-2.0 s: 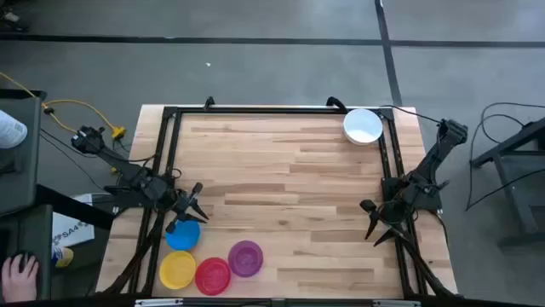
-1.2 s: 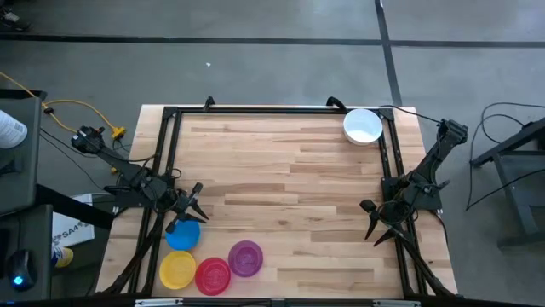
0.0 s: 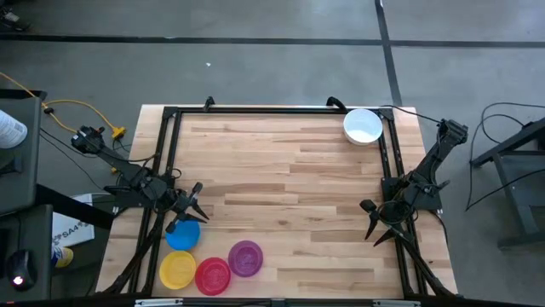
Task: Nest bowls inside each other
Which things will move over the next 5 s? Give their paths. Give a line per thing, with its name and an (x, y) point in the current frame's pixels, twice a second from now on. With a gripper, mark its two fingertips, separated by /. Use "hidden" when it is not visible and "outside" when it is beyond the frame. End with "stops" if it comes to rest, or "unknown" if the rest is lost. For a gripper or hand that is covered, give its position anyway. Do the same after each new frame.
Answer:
robot's left gripper: (208, 221)/(206, 224) (209, 217)/(207, 220) (213, 210)/(212, 213) (229, 213)/(227, 217) (243, 218)/(242, 221) (250, 195)/(250, 199) (251, 194)/(250, 197) (251, 193)/(250, 197) (248, 194)/(248, 198) (237, 212)/(237, 215) (219, 228)/(218, 231)
robot's right gripper: (373, 246)/(366, 240) (373, 246)/(366, 240) (373, 246)/(366, 240) (373, 246)/(366, 240) (371, 245)/(364, 239) (371, 244)/(364, 238) (370, 237)/(363, 230) (381, 227)/(373, 220) (363, 204)/(360, 196) (353, 191)/(352, 182) (332, 202)/(331, 193)

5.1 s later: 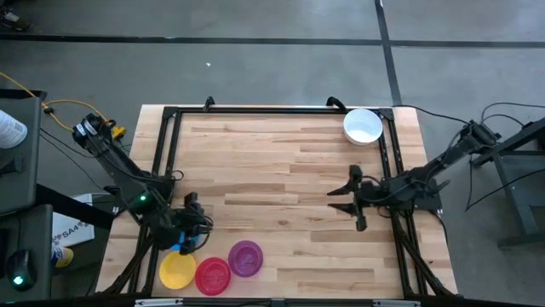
blue bowl: (182, 233) (182, 233) (182, 233) (182, 233) (182, 233) (182, 233) (182, 233) (182, 233) (182, 233) (184, 231) (195, 225)
robot's left gripper: (213, 225)/(213, 228) (189, 226)/(188, 229) (182, 218)/(181, 221) (184, 221)/(183, 224) (183, 218)/(183, 221) (182, 212)/(182, 221) (181, 215)/(182, 223) (176, 216)/(178, 224) (172, 218)/(176, 225) (173, 221)/(174, 223) (175, 220)/(175, 220)
robot's right gripper: (326, 206)/(325, 197) (314, 216)/(312, 208) stops

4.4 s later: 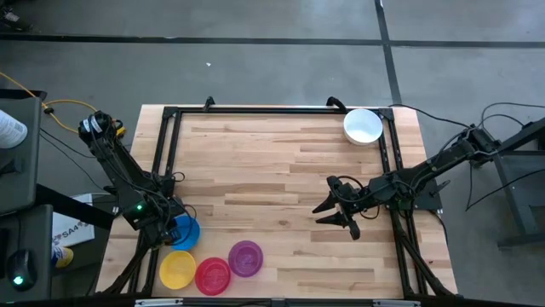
blue bowl: (182, 233) (193, 226) (204, 219) (217, 212) (243, 205) (253, 197) (260, 196) (265, 199) (271, 202) stops
robot's left gripper: (173, 220)/(174, 223) (173, 220)/(174, 220) (184, 211)/(184, 211) (210, 197)/(210, 197) (238, 190)/(238, 190) (247, 180)/(247, 180) (255, 183)/(255, 183) (264, 185)/(264, 185) (267, 188)/(267, 188) stops
robot's right gripper: (315, 221)/(312, 213) (315, 220)/(312, 212) (314, 219)/(312, 211) (304, 218)/(301, 210) (294, 221)/(291, 212) (292, 220)/(289, 211) (289, 215)/(286, 207) stops

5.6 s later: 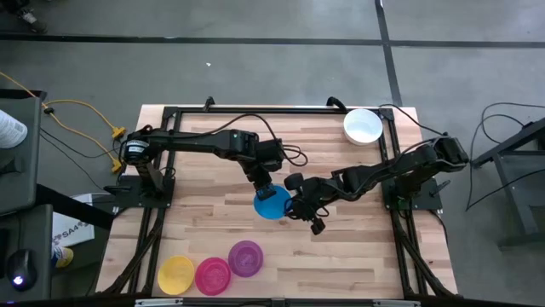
blue bowl: (272, 201) (275, 200) (279, 202) (292, 196) (307, 184) (322, 169) (342, 144) (357, 128) (363, 124) stops
robot's left gripper: (268, 188)/(268, 188) (272, 186)/(272, 188) (273, 184)/(273, 189) (272, 181)/(272, 187) (267, 181)/(267, 187) (255, 177)/(256, 184) (242, 181)/(242, 187) (232, 187)/(232, 193) stops
robot's right gripper: (285, 214)/(284, 213) (286, 215)/(286, 215) (288, 219)/(288, 219) (295, 210)/(295, 210) (305, 199)/(305, 199) (314, 184)/(314, 184) (326, 152)/(326, 152) (337, 128)/(338, 128) (349, 126)/(349, 126) (353, 127)/(353, 127) (354, 127)/(354, 127)

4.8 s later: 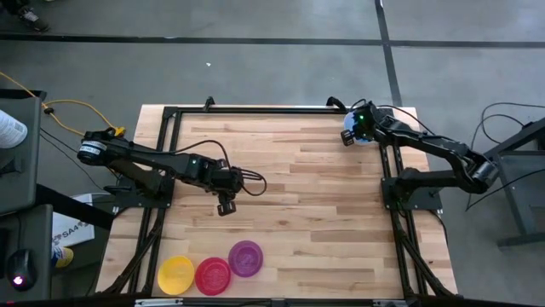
robot's left gripper: (235, 189)/(236, 195) (235, 189)/(236, 195) (235, 190)/(236, 196) (235, 190)/(236, 196) (234, 191)/(236, 197) (233, 196)/(235, 201) (234, 218)/(233, 224) (232, 237)/(231, 243) (207, 245)/(207, 252) (186, 254)/(186, 260) (177, 257)/(175, 265)
robot's right gripper: (355, 127)/(355, 127) (353, 128)/(353, 128) (350, 127)/(350, 127) (349, 126)/(352, 125) (343, 134)/(345, 133) (326, 164)/(327, 161) (315, 189)/(316, 185) (314, 194)/(315, 191) (315, 199)/(315, 195) stops

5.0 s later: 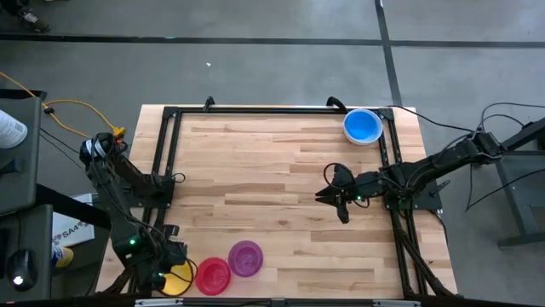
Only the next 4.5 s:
yellow bowl: (175, 275) (177, 275) (179, 275) (178, 275) (177, 275) (177, 275) (175, 273) (173, 269) (172, 265) (175, 258)
robot's left gripper: (177, 257)/(175, 265) (180, 256)/(179, 263) (181, 255)/(180, 262) (181, 255)/(180, 262) (179, 256)/(178, 262) (179, 257)/(178, 261) (176, 256)/(175, 256) (175, 250)/(175, 250) (172, 246)/(172, 246) (173, 240)/(173, 240)

